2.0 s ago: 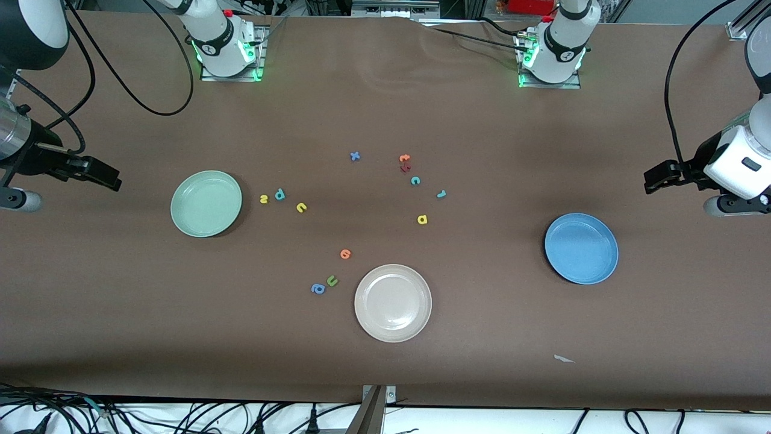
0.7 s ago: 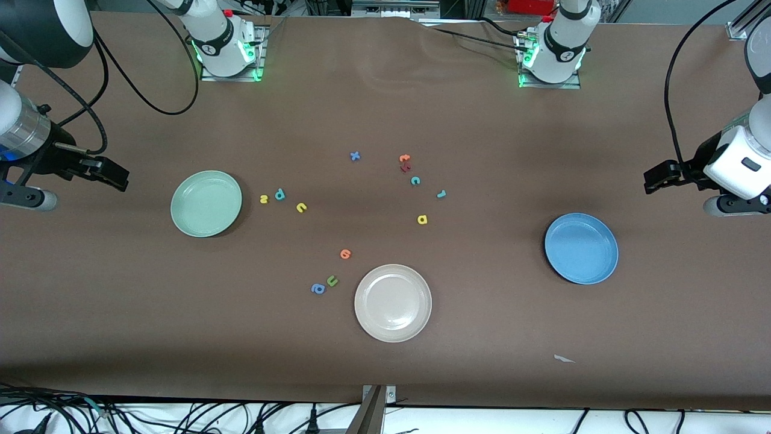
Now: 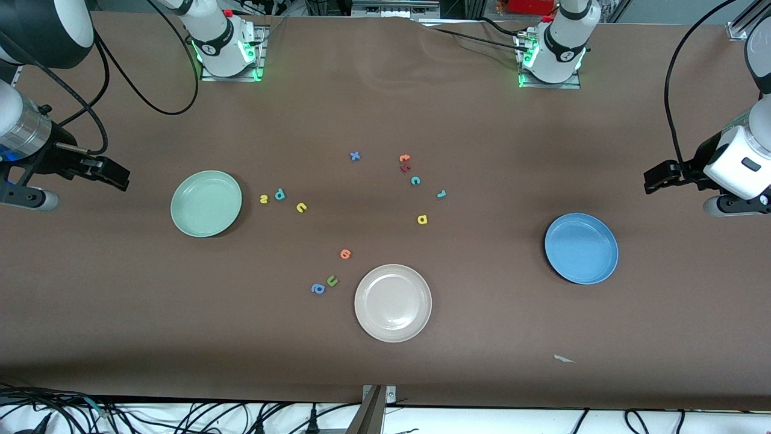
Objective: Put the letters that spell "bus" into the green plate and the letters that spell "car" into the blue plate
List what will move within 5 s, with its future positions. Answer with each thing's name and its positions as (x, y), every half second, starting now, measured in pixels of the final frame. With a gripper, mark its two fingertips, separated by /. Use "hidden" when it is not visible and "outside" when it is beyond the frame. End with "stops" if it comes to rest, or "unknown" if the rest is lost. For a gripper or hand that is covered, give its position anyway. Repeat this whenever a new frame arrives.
robot's left gripper: (647, 189)/(695, 186) (647, 189)/(695, 186) (647, 189)/(695, 186) (647, 189)/(695, 186) (647, 189)/(695, 186) (645, 189)/(693, 186) (641, 189)/(689, 187) (560, 195)/(600, 192) (452, 209)/(486, 202) (417, 221)/(447, 214) (412, 223)/(442, 218)
robot's right gripper: (76, 176)/(125, 186) (78, 176)/(126, 186) (95, 173)/(141, 185) (142, 163)/(185, 178) (183, 168)/(222, 179) (217, 178)/(253, 187) (244, 188)/(276, 195) (258, 189)/(287, 194) (264, 192)/(291, 197) (272, 194)/(286, 197) (275, 195)/(284, 197)

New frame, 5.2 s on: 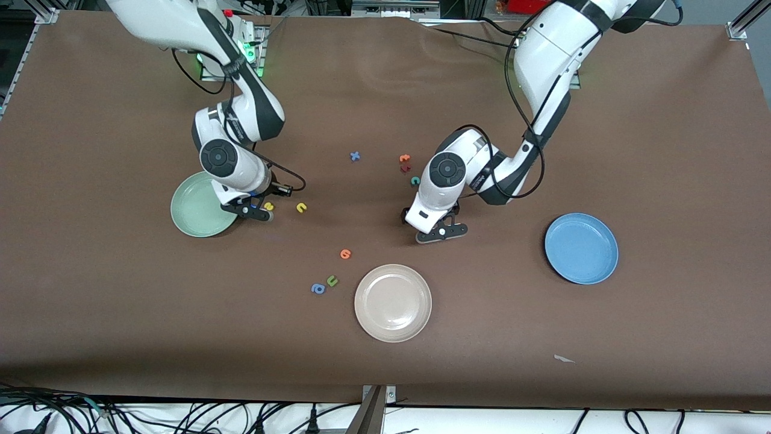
robot's left gripper: (411, 221)/(440, 216) (413, 220)/(432, 216) (418, 220)/(427, 218) (430, 226)/(439, 224) (500, 236)/(510, 235) (562, 239)/(572, 242) (550, 235)/(576, 242) (487, 235)/(518, 232) (449, 212)/(476, 201) (431, 204)/(456, 190) (430, 201)/(449, 191)
robot's right gripper: (273, 190)/(283, 192) (236, 178)/(247, 181) (188, 187)/(198, 188) (184, 194)/(194, 195) (176, 197)/(197, 196) (197, 194)/(230, 196) (239, 192)/(267, 204) (262, 198)/(287, 212) (257, 200)/(281, 214) (259, 200)/(279, 212) (265, 204)/(275, 210)

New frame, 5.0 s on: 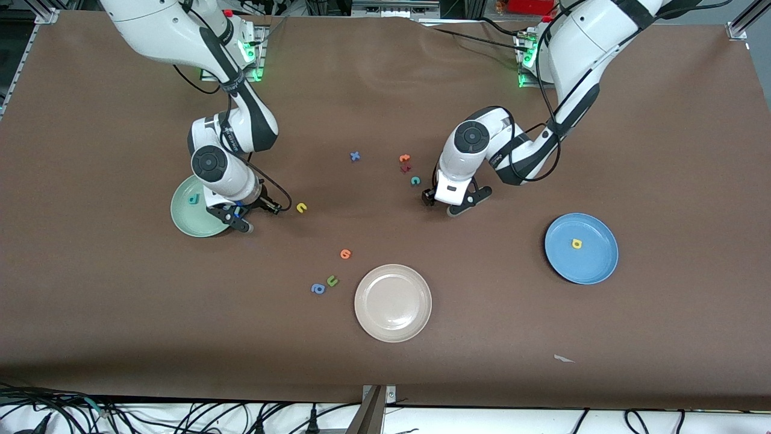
robot's left gripper: (429, 202)/(450, 191) (431, 199)/(443, 192) (434, 198)/(442, 193) (434, 198)/(442, 194) (462, 210)/(470, 206) (535, 227)/(546, 226) (566, 230)/(584, 232) (489, 234)/(520, 226) (429, 214)/(453, 198) (406, 188)/(430, 173) (405, 182)/(427, 169)
robot's right gripper: (264, 204)/(275, 210) (263, 196)/(271, 201) (228, 189)/(237, 193) (207, 193)/(215, 196) (203, 193)/(221, 199) (225, 186)/(255, 198) (276, 187)/(299, 206) (293, 193)/(314, 213) (293, 198)/(310, 215) (299, 205)/(306, 211) (297, 201)/(302, 207)

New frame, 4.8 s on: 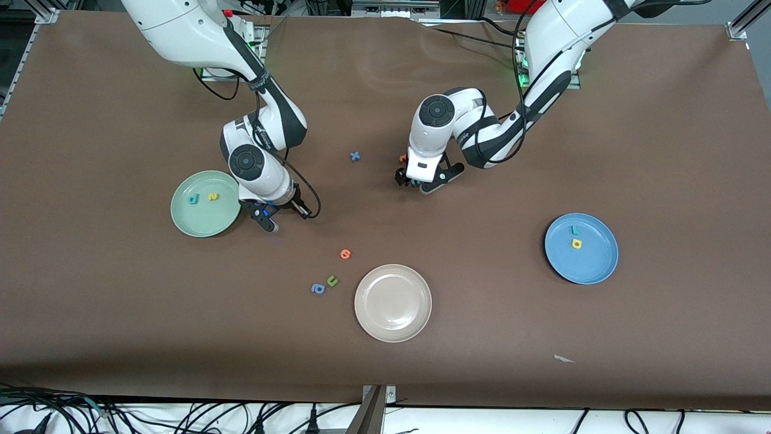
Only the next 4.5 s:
robot's left gripper: (405, 182)/(427, 169) (406, 185)/(425, 174) (406, 186)/(420, 176) (408, 184)/(416, 179) (408, 184)/(415, 179) (436, 214)/(443, 209) (515, 242)/(525, 238) (578, 246)/(589, 246) (572, 250)/(606, 251) (589, 234)/(625, 231)
robot's right gripper: (299, 205)/(305, 210) (269, 188)/(276, 193) (220, 187)/(228, 191) (220, 191)/(228, 195) (206, 181)/(228, 193) (161, 160)/(197, 176) (94, 171)/(138, 179) (88, 172)/(133, 178) (79, 172)/(125, 175) (79, 171)/(125, 172)

